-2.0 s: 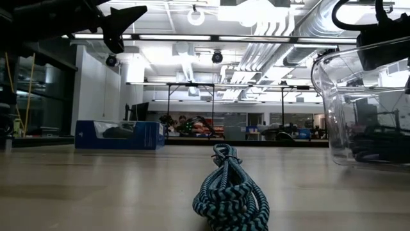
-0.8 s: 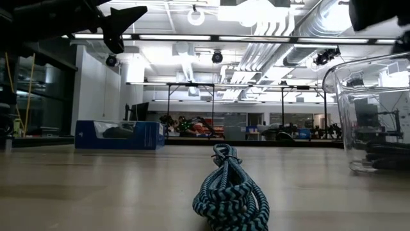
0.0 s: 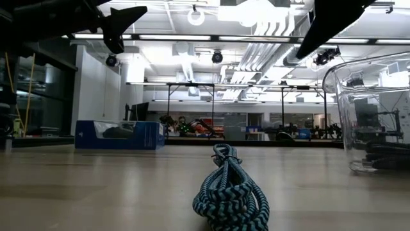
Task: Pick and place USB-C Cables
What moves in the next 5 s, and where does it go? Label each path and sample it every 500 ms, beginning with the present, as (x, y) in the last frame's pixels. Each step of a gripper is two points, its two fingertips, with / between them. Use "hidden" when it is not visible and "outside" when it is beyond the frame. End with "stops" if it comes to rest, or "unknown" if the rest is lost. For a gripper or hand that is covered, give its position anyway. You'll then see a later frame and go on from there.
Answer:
teal and black braided cable: (231, 190) (231, 190) (231, 190) (231, 190) (231, 190) (231, 190) (231, 190) (231, 190) (231, 190) (233, 190) (240, 191)
robot's left gripper: (146, 7)/outside (146, 8)/outside (146, 8)/outside (146, 8)/outside (156, 25)/(151, 10) (161, 32)/(158, 19) (164, 23)/(158, 7) (208, 34)/(191, 22) (256, 115)/(233, 123) (256, 158)/(232, 180) (246, 175)/(222, 195)
robot's right gripper: (299, 56)/(298, 58) (292, 68)/(293, 68) (273, 13)/(270, 25) (272, 7)/(270, 21) (272, 8)/(269, 22) (272, 9)/(269, 22) (272, 9)/(269, 22) (272, 10)/(269, 23) stops

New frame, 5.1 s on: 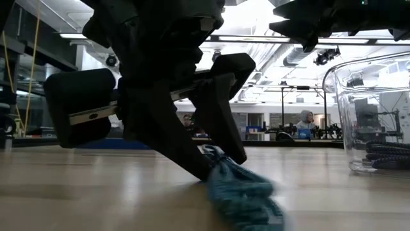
teal and black braided cable: (242, 191) (243, 140) (244, 89) (231, 41) (160, 10) (166, 9) (196, 12) (206, 9) stops
robot's left gripper: (243, 177)/(223, 194) (232, 187)/(231, 189) (231, 174)/(231, 175) (205, 69)/(205, 69) (168, 13)/(168, 13) (163, 13)/(163, 13) (196, 23)/(196, 23) (204, 21)/(204, 20) (208, 7)/(208, 7) (209, 12)/(209, 12) (209, 12)/(209, 12)
robot's right gripper: (272, 12)/(269, 25) (272, 13)/(269, 26) (272, 13)/(269, 26) (272, 15)/(269, 28) (272, 14)/(269, 27) (271, 8)/(268, 24) (235, 4)/(236, 20) outside/(220, 14) outside/(209, 4) outside outside

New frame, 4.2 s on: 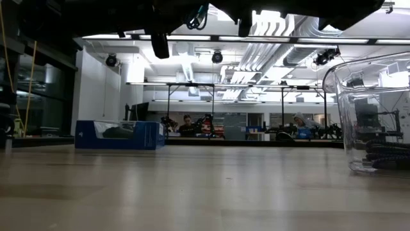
teal and black braided cable: (204, 5) (204, 6) (205, 7) (209, 8) (231, 12) (269, 17) (294, 29) (328, 29) (384, 11) hidden (402, 53)
robot's left gripper: (208, 7)/(208, 7) (209, 12)/(209, 12) (209, 12)/(209, 12) (209, 14)/(210, 6) (199, 24)/(201, 9) (161, 24)/(161, 11) (153, 18)/(151, 4) (152, 15)/(151, 0) stops
robot's right gripper: outside outside outside outside (213, 2)/(213, 4) outside (264, 23)/(264, 23) (305, 24)/(304, 25) outside outside outside

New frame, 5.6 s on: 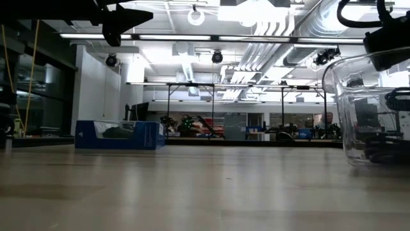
teal and black braided cable: (404, 101) (404, 106) (398, 130) (392, 153) stops
robot's left gripper: (153, 13)/outside (153, 13)/outside (153, 13)/outside (153, 13)/outside (153, 13)/outside (153, 13)/outside (153, 13)/outside (153, 13)/outside (153, 9)/outside (145, 6)/outside outside
robot's right gripper: outside outside outside outside outside (274, 60)/(275, 69) (247, 39)/(248, 46) outside/(274, 10) outside/(274, 13) (278, 8)/(273, 23) (278, 9)/(273, 23)

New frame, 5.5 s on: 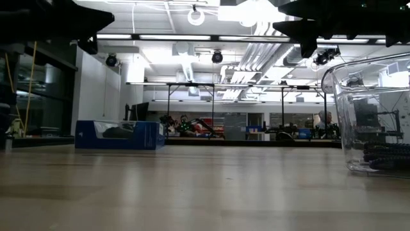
robot's left gripper: (113, 16)/(113, 16) (106, 35)/(106, 35) (105, 37)/(105, 37) (105, 46)/(105, 46) (105, 47)/(105, 47) (106, 47)/(106, 47) (106, 49)/(106, 49) (105, 60)/(105, 60) stops
robot's right gripper: (277, 10)/(273, 24) (277, 16)/(273, 30) (288, 18)/(284, 28) (311, 28)/(311, 28) (329, 29)/(329, 29) (332, 42)/(332, 42) (332, 50)/(332, 51) stops

